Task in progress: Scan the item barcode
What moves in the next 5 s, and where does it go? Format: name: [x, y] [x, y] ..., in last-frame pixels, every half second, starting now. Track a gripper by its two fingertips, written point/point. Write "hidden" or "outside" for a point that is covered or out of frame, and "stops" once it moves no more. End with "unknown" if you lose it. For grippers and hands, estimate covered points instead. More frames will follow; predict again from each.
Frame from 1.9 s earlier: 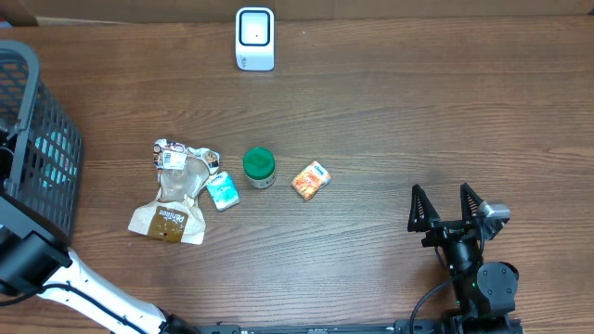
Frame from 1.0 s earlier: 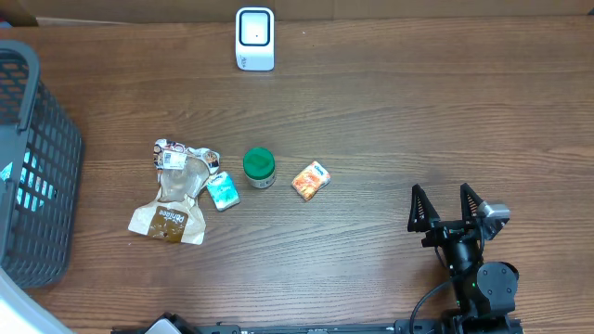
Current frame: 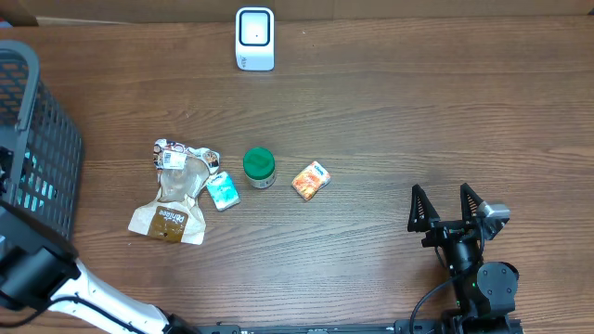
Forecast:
teal wipes packet: [26, 183] [26, 183] [26, 183] [33, 189] [33, 189] [33, 189] [91, 145] [148, 101] [205, 105] [263, 141] [296, 159]
left gripper: [30, 161]/[19, 178] [33, 168]/[21, 184] [32, 173]/[22, 186] [30, 176]/[24, 184] [30, 180]/[25, 186] [30, 180]/[25, 186] [88, 147]/[86, 154] [147, 113]/[146, 123] [206, 118]/[204, 127] [265, 149]/[259, 154] [285, 160]/[279, 166]

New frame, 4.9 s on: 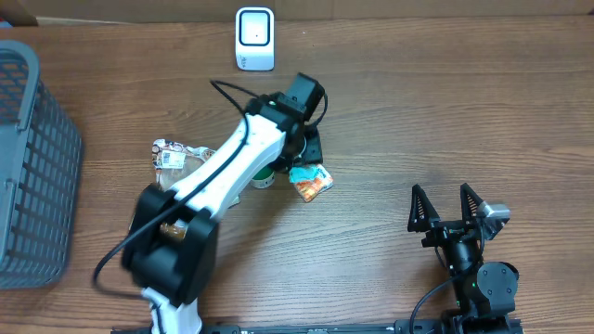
left gripper: [302, 165]/[293, 168] [216, 141]/[220, 157] [176, 148]/[179, 174] [172, 143]/[172, 168] [181, 148]/[182, 161] stops
right gripper: [416, 185]/[465, 184] [416, 185]/[465, 184] [416, 185]/[465, 184] [416, 185]/[465, 184] [416, 185]/[465, 184] [416, 185]/[465, 184] [416, 185]/[465, 184] [406, 189]/[454, 181] [409, 203]/[392, 164] [365, 170]/[358, 149] [322, 163]/[329, 161]

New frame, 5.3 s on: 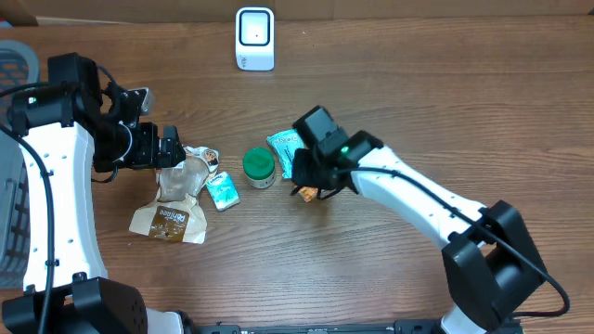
small orange packet: [313, 183] hidden [316, 183] [317, 184] [320, 186] [358, 150] [359, 160] [360, 170] [355, 171] [349, 164] [346, 165]
right gripper: [298, 185]/[315, 192] [298, 191]/[318, 199] [320, 172]/[325, 168] [331, 169]/[328, 161] [332, 177]/[328, 172] [373, 150]/[368, 142] [370, 156]/[364, 148] [368, 161]/[361, 154] [371, 169]/[366, 162] [367, 167]/[361, 159] [358, 169]/[354, 163]

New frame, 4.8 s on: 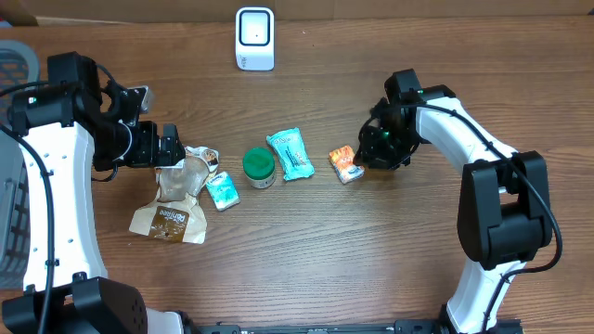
small orange packet: [346, 164] [346, 165] [337, 173] [308, 120] [311, 100] [305, 95] hidden hidden hidden hidden hidden
right gripper: [360, 167]/[355, 161] [355, 173]/[353, 166] [346, 180]/[343, 175] [318, 131]/[316, 125] [323, 115]/[321, 109] [318, 110]/[316, 104] [295, 78]/[294, 71] [265, 22]/[265, 15] [248, 18]/[252, 13] [246, 38]/[251, 33] [246, 32]/[251, 27]

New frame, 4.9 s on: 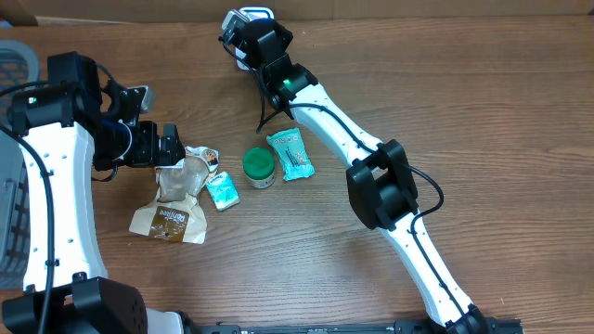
small orange packet: hidden hidden [328, 43] [404, 87] [448, 135] [454, 147] hidden hidden [455, 148] stops
right gripper: [246, 36]/[251, 32] [245, 16]/[251, 10] [335, 57]/[334, 45] [410, 95]/[407, 83] [464, 139]/[446, 125] [434, 138]/[409, 126] [353, 138]/[339, 131] [310, 157]/[304, 152] [314, 165]/[309, 157] [318, 154]/[312, 142] [297, 154]/[291, 139]

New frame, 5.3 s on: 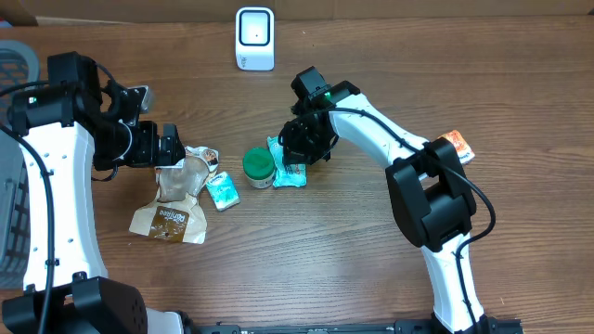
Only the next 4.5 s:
teal wipes packet: [288, 161] [289, 162] [289, 162] [297, 163] [323, 161] [344, 159] [344, 160] [340, 159] [337, 154] [337, 153]
green-lidded jar: [259, 167] [259, 167] [259, 167] [252, 176] stops
right gripper: [288, 165]/[280, 147] [325, 160]/[320, 153] [306, 151]/[297, 145] [283, 163]/[264, 159] [314, 160]/[294, 158] [345, 150]/[329, 143] [345, 164]/[332, 155] [340, 170]/[325, 172] [342, 164]/[325, 165] [359, 159]/[338, 155]

